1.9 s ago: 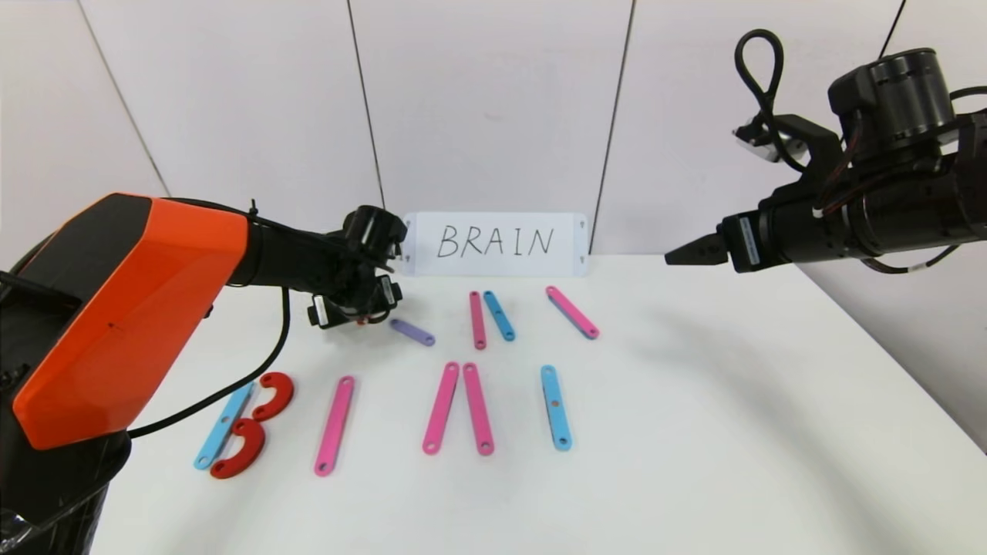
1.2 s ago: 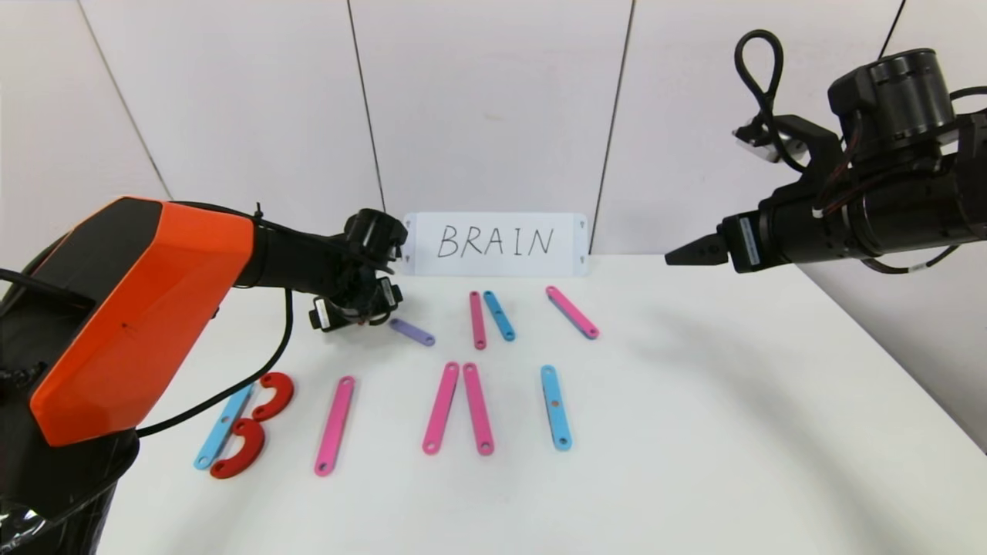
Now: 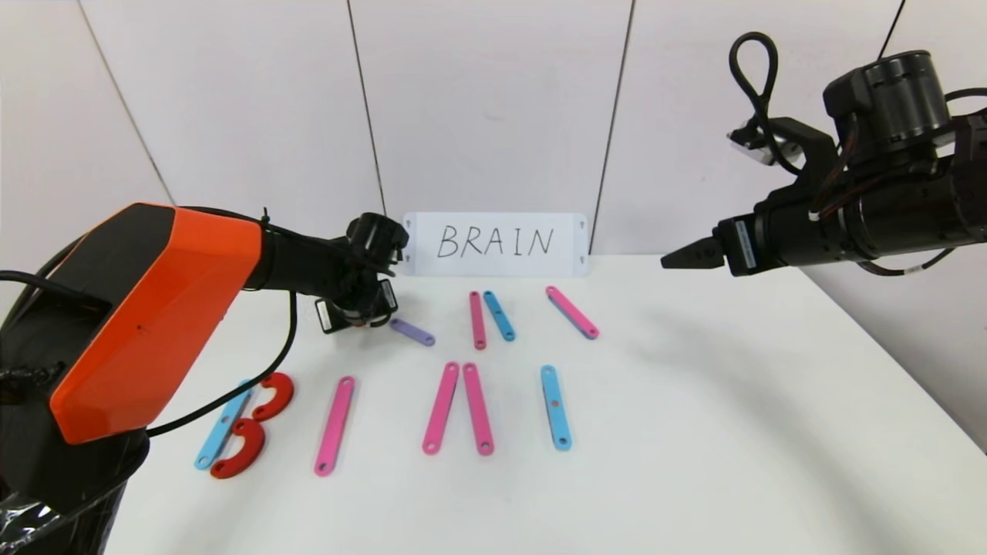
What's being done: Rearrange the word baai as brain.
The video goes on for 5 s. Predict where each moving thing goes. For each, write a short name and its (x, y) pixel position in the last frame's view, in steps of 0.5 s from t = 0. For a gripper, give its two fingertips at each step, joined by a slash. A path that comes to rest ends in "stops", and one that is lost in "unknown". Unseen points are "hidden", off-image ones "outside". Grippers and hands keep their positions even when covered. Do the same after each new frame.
red curved piece: (365, 313) (361, 317) (361, 325) (366, 346) (370, 366) (375, 386) (374, 390) (373, 394) stops
robot's left gripper: (355, 315)/(364, 312) (354, 317)/(363, 315) (361, 327)/(370, 327) (358, 342)/(367, 345) (352, 378)/(359, 383) (370, 391)/(376, 398) (368, 400)/(374, 407) stops
robot's right gripper: (674, 258)/(738, 244) (673, 258)/(737, 244) (675, 257)/(738, 243) (678, 254)/(742, 241) (678, 254)/(742, 241) (680, 254)/(744, 240) (691, 243)/(755, 232) stops

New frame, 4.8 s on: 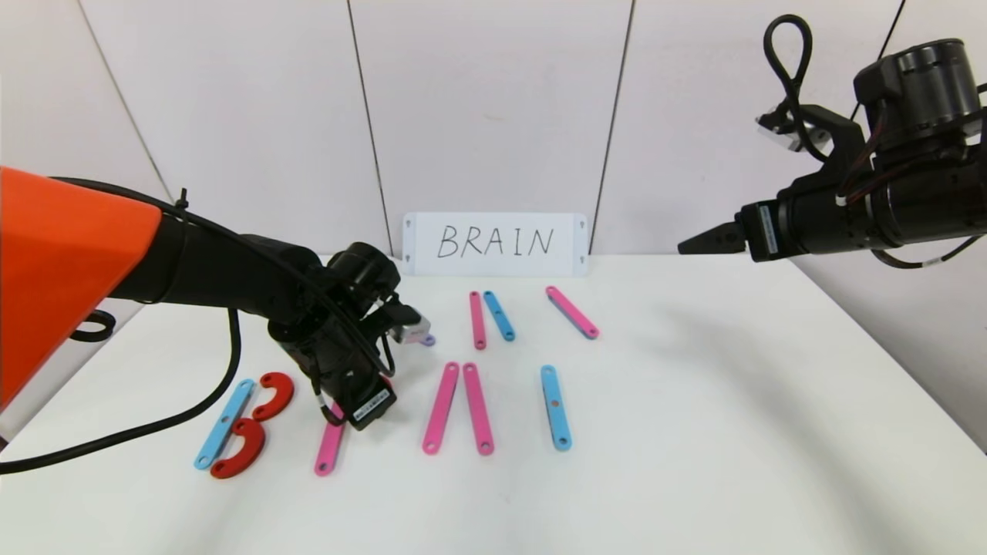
robot's left gripper: (371, 402)/(377, 409) (371, 399)/(378, 408) (362, 381)/(391, 420) (361, 364)/(400, 413) (348, 360)/(395, 404) (348, 366)/(398, 405) (344, 362)/(397, 399) (342, 362)/(395, 399) (340, 361)/(392, 398) (335, 356)/(388, 391) (344, 332)/(402, 356)

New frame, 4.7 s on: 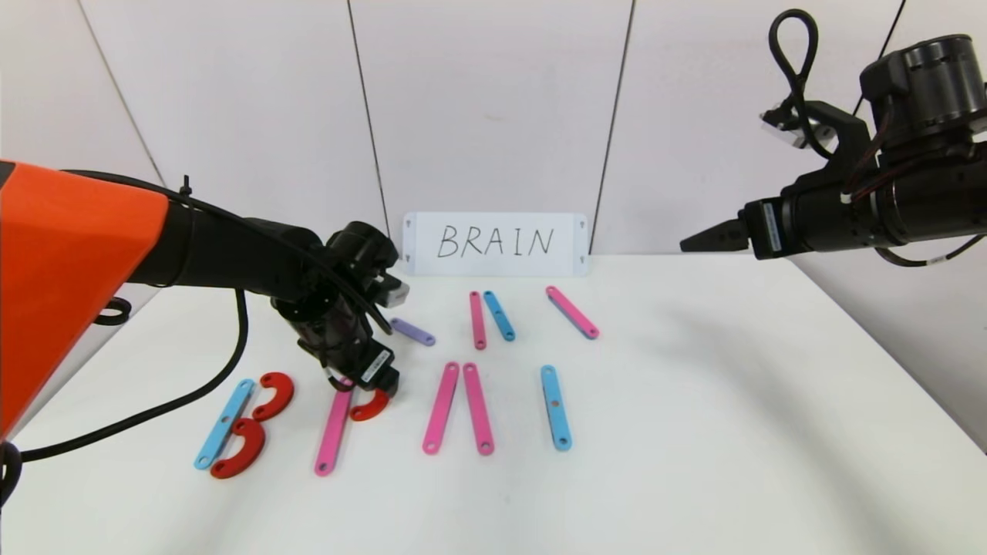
purple strip: (412, 331) (412, 331) (412, 331) (412, 331) (412, 331) (403, 336) (394, 340) (385, 350) (374, 378) (370, 413) (371, 441)
robot's left gripper: (336, 353)/(389, 387) (349, 321)/(411, 335) (362, 322)/(425, 314) (369, 328)/(429, 316) (374, 331)/(427, 322) (396, 331)/(407, 329) (395, 331)/(403, 329) (376, 340)/(385, 336) (361, 371)/(372, 366) (364, 405)/(375, 400) (362, 431)/(373, 426)

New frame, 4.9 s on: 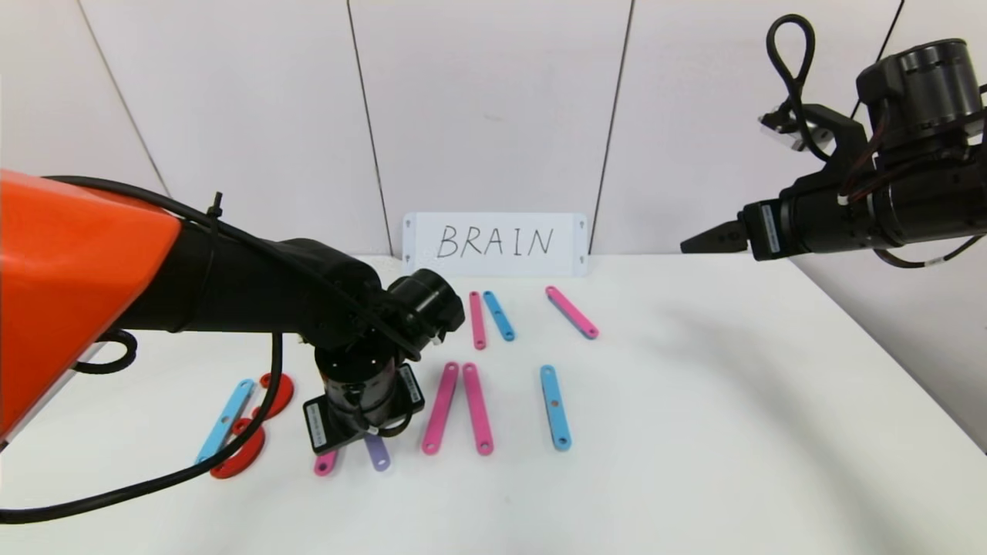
purple strip: (372, 439) (367, 454) (364, 461) stops
robot's left gripper: (362, 428)/(374, 423) (359, 442)/(370, 437) (355, 448)/(367, 443) (354, 452)/(365, 448) (361, 449)/(372, 445) (360, 452)/(371, 448) (356, 453)/(368, 448) (336, 461)/(387, 440) (327, 461)/(408, 429) (314, 435)/(402, 411) (317, 381)/(402, 381)

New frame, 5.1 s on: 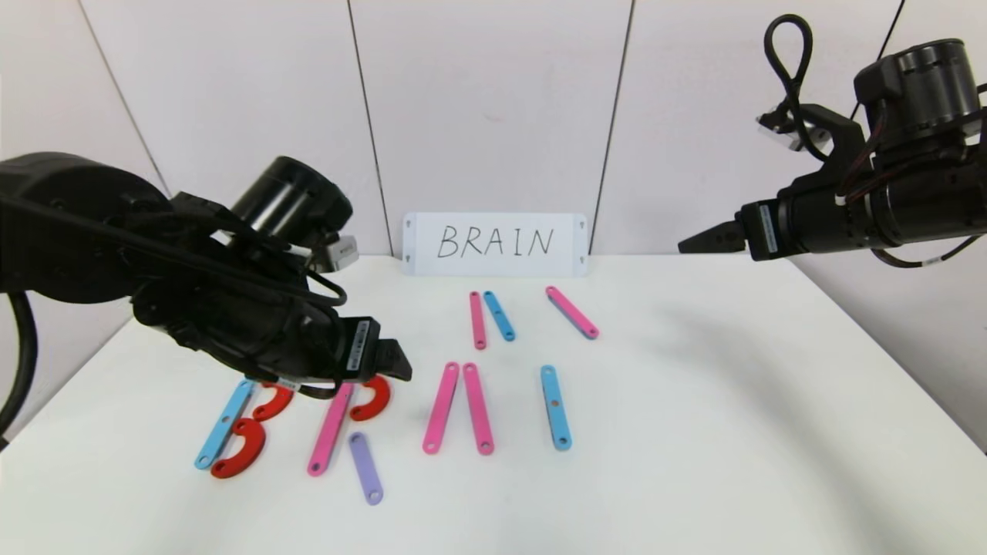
robot's left gripper: (319, 370)/(401, 371) (313, 306)/(385, 310) (294, 326)/(365, 338) (249, 422)/(322, 456) (271, 436)/(342, 481) (284, 444)/(355, 490) (291, 449)/(362, 496) (298, 454)/(369, 502) (305, 449)/(375, 495) (300, 443)/(371, 489) (299, 437)/(370, 481)

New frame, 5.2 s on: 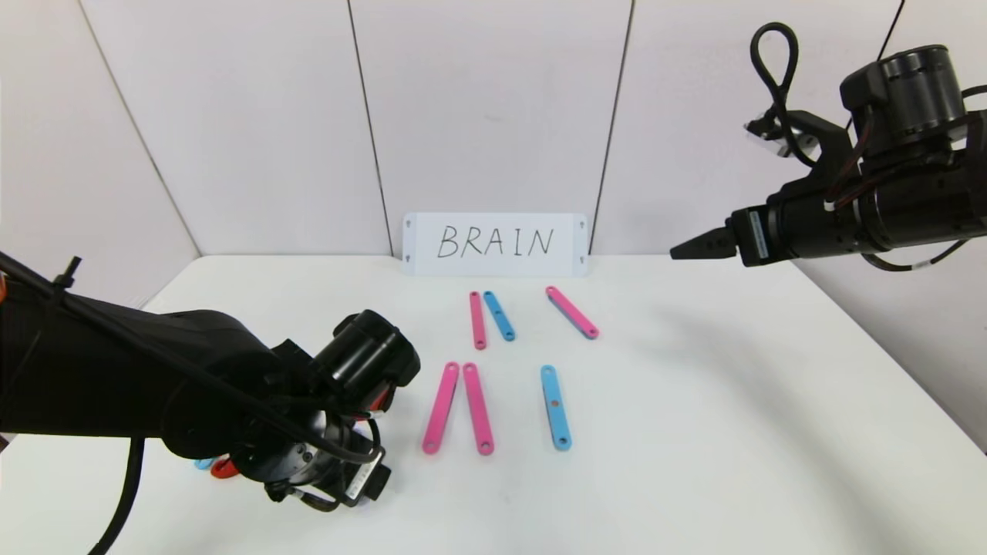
robot's left gripper: (300, 429)/(372, 472) (300, 370)/(372, 401) (297, 297)/(366, 318) (262, 268)/(335, 285) (257, 265)/(330, 281) stops
robot's right gripper: (683, 250)/(745, 239) (678, 252)/(740, 240) (656, 265)/(719, 249) (571, 246)/(634, 237) (501, 264)/(564, 257) (462, 292)/(521, 285) (446, 317)/(503, 306) (440, 325)/(496, 314) (441, 330)/(496, 318) (455, 329)/(485, 322) (467, 327)/(475, 326)

